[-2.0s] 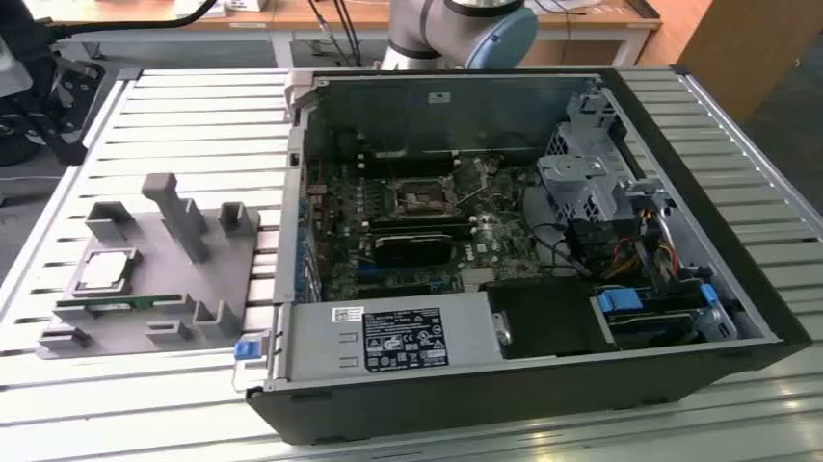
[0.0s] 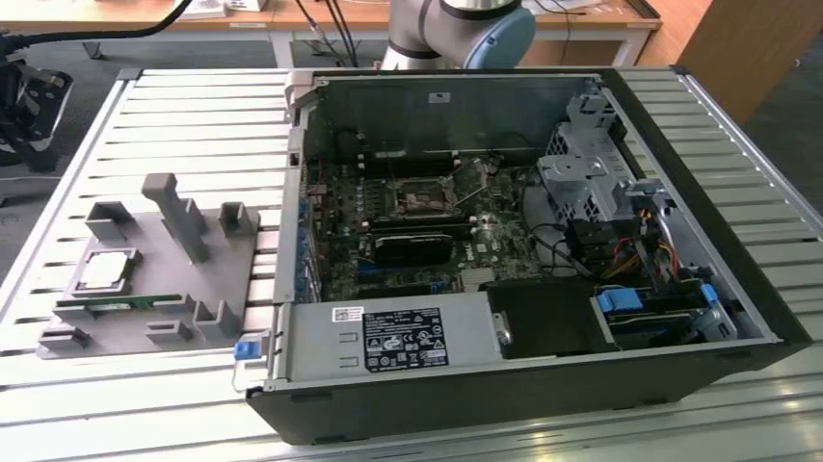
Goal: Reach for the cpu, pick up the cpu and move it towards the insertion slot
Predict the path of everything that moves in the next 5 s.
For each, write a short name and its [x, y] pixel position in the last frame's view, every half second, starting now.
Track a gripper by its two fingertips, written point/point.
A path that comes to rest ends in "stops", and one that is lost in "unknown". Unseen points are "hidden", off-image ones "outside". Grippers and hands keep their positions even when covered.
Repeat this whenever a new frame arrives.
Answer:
black two-finger gripper: [0, 172]/[48, 168] [7, 178]/[58, 175] [14, 185]/[69, 181] [21, 191]/[80, 187] [25, 197]/[83, 194] [29, 203]/[87, 200] [31, 209]/[89, 207] [33, 214]/[93, 212] [35, 219]/[95, 218] [37, 224]/[96, 223] [40, 229]/[99, 229]

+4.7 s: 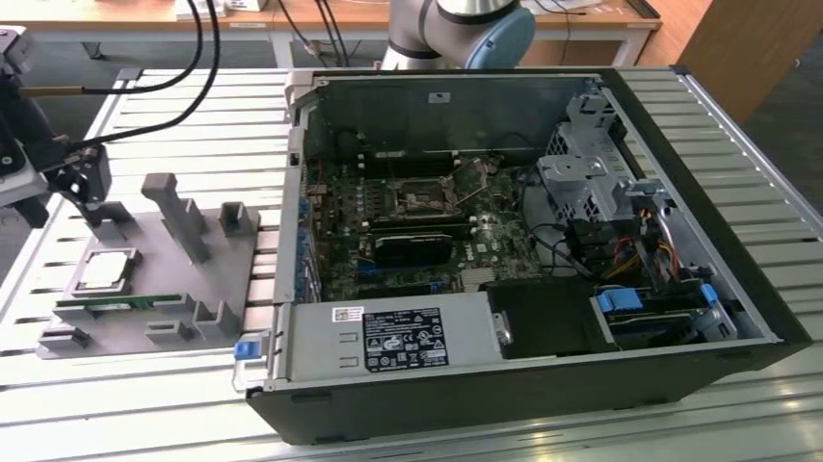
black two-finger gripper: [39, 226]/[98, 226] [40, 230]/[100, 230] [42, 235]/[102, 235] [44, 240]/[104, 239] [46, 245]/[107, 244] [48, 250]/[109, 248] [51, 253]/[111, 252] [53, 257]/[114, 255] [56, 260]/[116, 258] [59, 264]/[119, 261] [61, 267]/[122, 264]

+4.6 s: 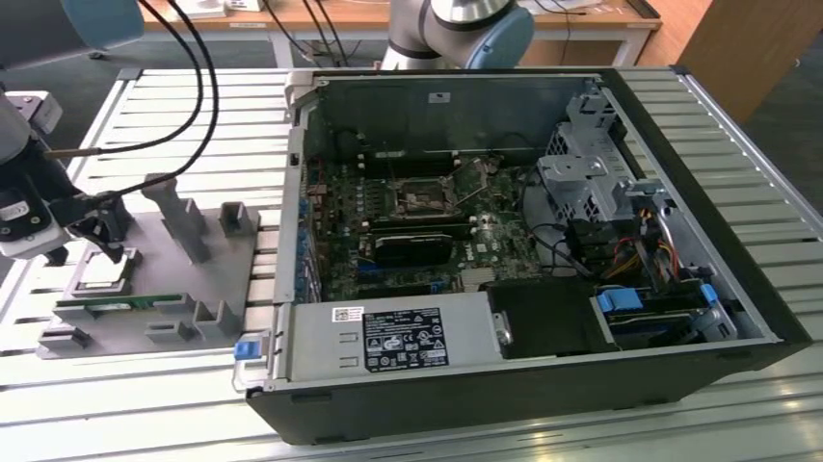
black two-finger gripper: [59, 264]/[120, 262] [62, 267]/[122, 265] [64, 270]/[125, 267] [66, 273]/[128, 270] [68, 274]/[130, 272] [70, 275]/[131, 274] [72, 277]/[132, 274] [74, 278]/[132, 276] [77, 278]/[131, 276] stops

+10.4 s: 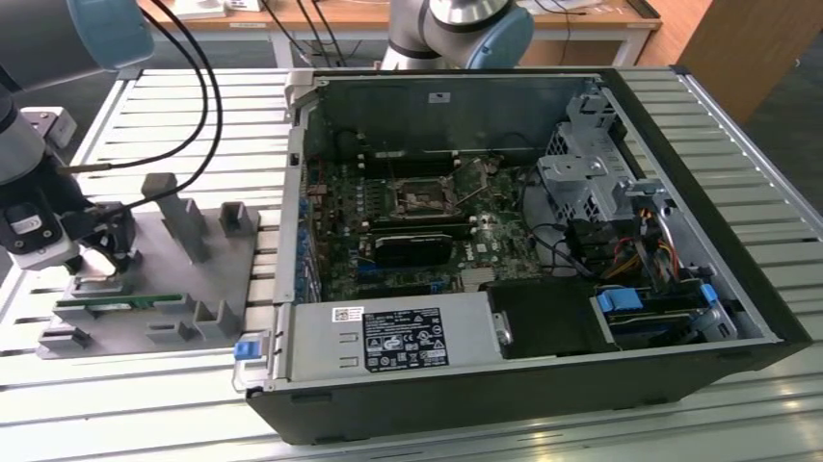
silver square CPU: [98, 262] [96, 260] [94, 258] [92, 256] [91, 255] [90, 254] [89, 253] [87, 251] stops
black two-finger gripper: [75, 271]/[123, 268] [73, 269]/[122, 267] [71, 267]/[120, 265] [69, 265]/[118, 263] [68, 264]/[117, 261] [67, 263]/[116, 261] [66, 262]/[114, 259] [64, 260]/[113, 258] stops

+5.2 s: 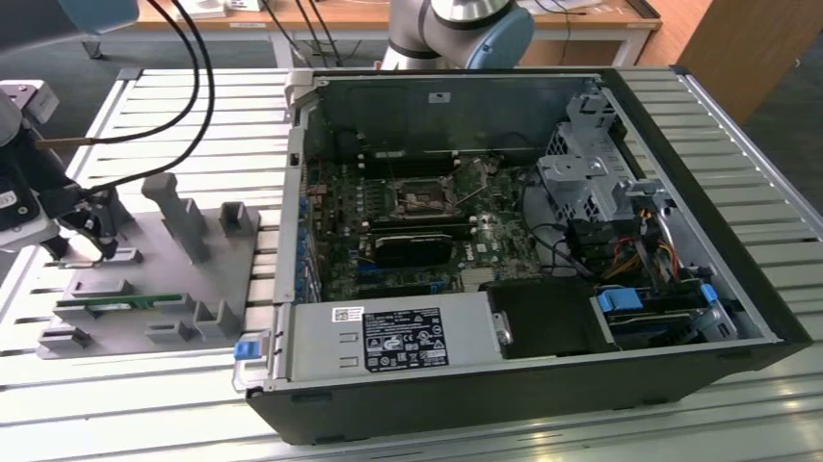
silver square CPU: [84, 248] [80, 244] [77, 241] [72, 237] [68, 232] [63, 227] [58, 222] [53, 216] [47, 210] [41, 204] [35, 198]
black two-finger gripper: [60, 257]/[109, 254] [57, 253]/[107, 252] [54, 250]/[104, 249] [49, 245]/[101, 244] [45, 241]/[96, 240] [39, 236]/[92, 235] [34, 231]/[88, 230] [28, 225]/[83, 224] [22, 219]/[78, 218] [15, 213]/[73, 212] [9, 208]/[67, 206]

